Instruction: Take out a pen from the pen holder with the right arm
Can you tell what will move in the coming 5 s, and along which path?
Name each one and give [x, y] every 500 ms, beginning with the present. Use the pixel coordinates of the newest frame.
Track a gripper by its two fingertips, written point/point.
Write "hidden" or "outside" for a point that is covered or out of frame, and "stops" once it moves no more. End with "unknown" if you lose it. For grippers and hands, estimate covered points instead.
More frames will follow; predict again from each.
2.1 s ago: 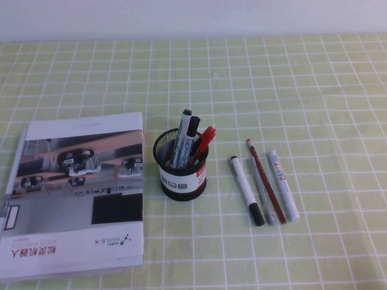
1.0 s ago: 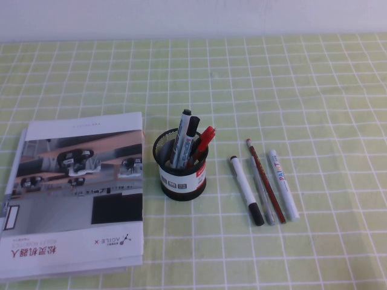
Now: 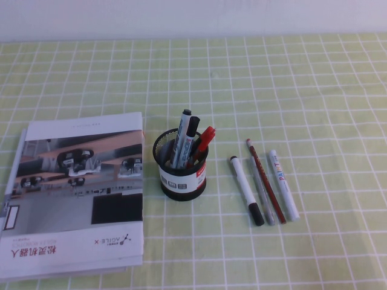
black robot gripper: outside outside [275, 151]/[285, 148] [251, 146]/[269, 140] [224, 142]/[247, 135] [206, 143]/[229, 136] [201, 140]/[225, 135] [198, 137]/[222, 133] [198, 131]/[219, 128] [200, 132]/[219, 130] [201, 131]/[217, 130]

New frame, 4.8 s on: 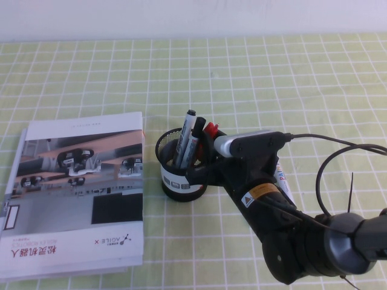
red retractable pen: [198, 154] [197, 154] [196, 154] [220, 127] [243, 101] [266, 88] [281, 131] [297, 174] [297, 183] [292, 183] [291, 183]
black robot gripper: [202, 133]/[218, 131] [201, 129]/[216, 127] [202, 129]/[214, 127] [224, 100]/[238, 97] [246, 71]/[261, 67] [265, 57]/[281, 52] [276, 100]/[289, 96] [287, 142]/[297, 140] [286, 154]/[295, 152] [281, 153]/[290, 151] [300, 129]/[309, 127]

